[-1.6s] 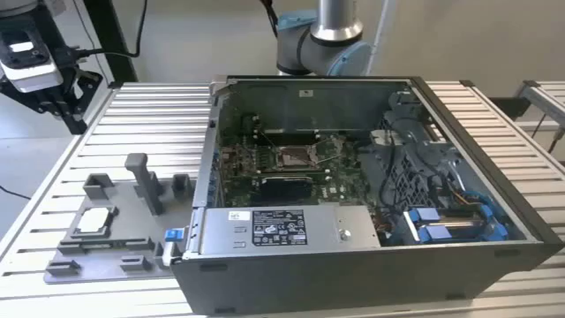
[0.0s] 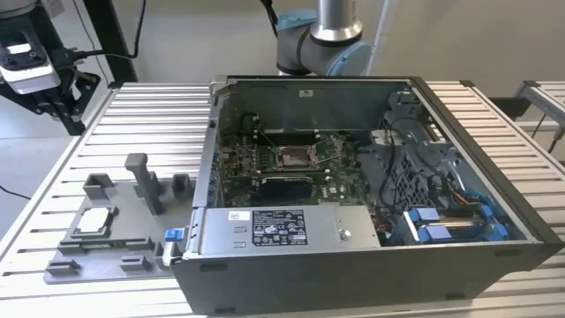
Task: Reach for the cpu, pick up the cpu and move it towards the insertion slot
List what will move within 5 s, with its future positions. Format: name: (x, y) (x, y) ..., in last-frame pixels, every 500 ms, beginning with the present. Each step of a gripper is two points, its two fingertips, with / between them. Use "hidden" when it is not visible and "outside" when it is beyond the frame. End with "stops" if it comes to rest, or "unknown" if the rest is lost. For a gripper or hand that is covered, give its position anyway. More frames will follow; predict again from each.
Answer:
gripper: (77, 127)/(77, 127) (66, 129)/(66, 129) (61, 139)/(61, 139) (59, 147)/(59, 147) (59, 150)/(59, 150) (58, 152)/(58, 152) (58, 152)/(58, 152) (86, 146)/(21, 147) stops

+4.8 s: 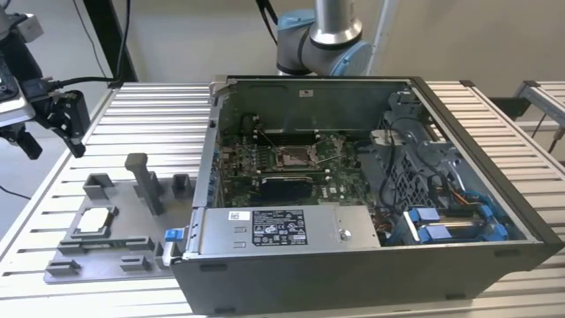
gripper: (86, 146)/(21, 147) (87, 148)/(23, 149) (89, 152)/(26, 153) (91, 157)/(29, 158) (93, 161)/(32, 162) (95, 165)/(35, 166) (97, 169)/(38, 170) (99, 173)/(40, 174) (100, 177)/(42, 179) (99, 181)/(41, 183) (101, 185)/(44, 186)

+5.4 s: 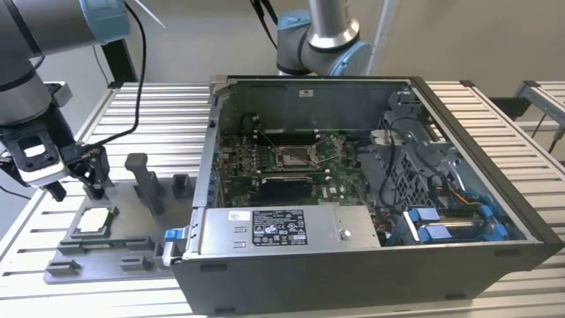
gripper: (102, 188)/(46, 189) (103, 191)/(48, 193) (105, 195)/(50, 197) (106, 198)/(52, 200) (106, 200)/(52, 202) (107, 203)/(54, 205) (108, 206)/(55, 208) (109, 208)/(56, 210) (109, 209)/(57, 211) stops

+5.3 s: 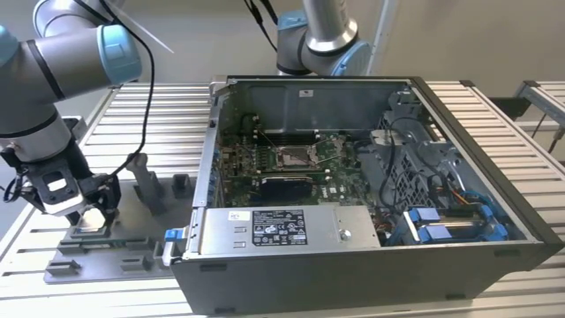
gripper: (112, 211)/(60, 214) (112, 211)/(60, 214) (112, 212)/(60, 214) (112, 212)/(60, 214) (112, 212)/(60, 214) (112, 212)/(60, 214) (89, 217)/(89, 217) stops

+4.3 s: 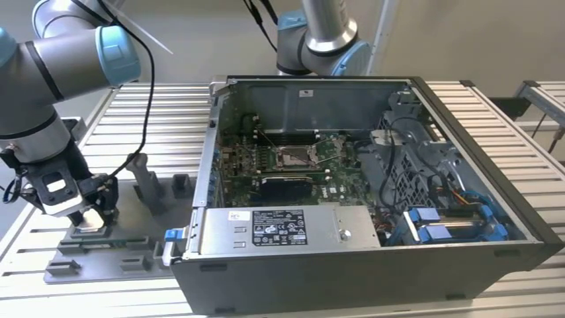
silver CPU chip: (93, 219) (91, 218) (90, 216) (89, 214) (87, 213) (83, 208) (79, 203) (75, 198) (71, 193) (68, 189) (64, 185)
gripper: (89, 217)/(89, 217) (89, 217)/(89, 217) (89, 217)/(89, 217) (88, 216)/(88, 216) (85, 212)/(85, 212) (82, 207)/(82, 207) (79, 202)/(79, 202) (75, 197)/(75, 197) (72, 193)/(72, 193) (70, 188)/(70, 188) (66, 184)/(66, 184)

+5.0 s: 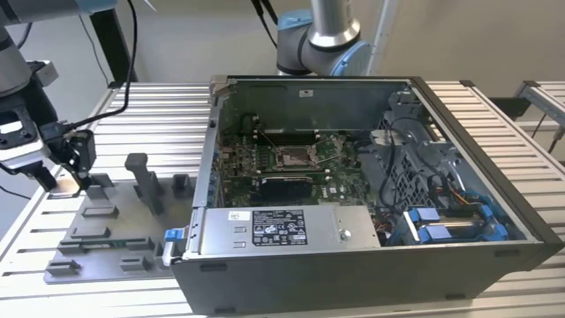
silver CPU chip: (64, 185) (59, 177) (53, 170) (47, 163) (42, 156) (42, 152) (45, 149) (47, 146) (49, 143) (60, 141) (76, 140)
gripper: (66, 184)/(66, 184) (63, 179)/(63, 179) (59, 173)/(59, 173) (55, 166)/(55, 166) (48, 156)/(48, 156) (40, 145)/(40, 145) (38, 141)/(38, 141) (38, 141)/(38, 141) (50, 141)/(50, 141) (68, 141)/(68, 141) (84, 141)/(84, 141)

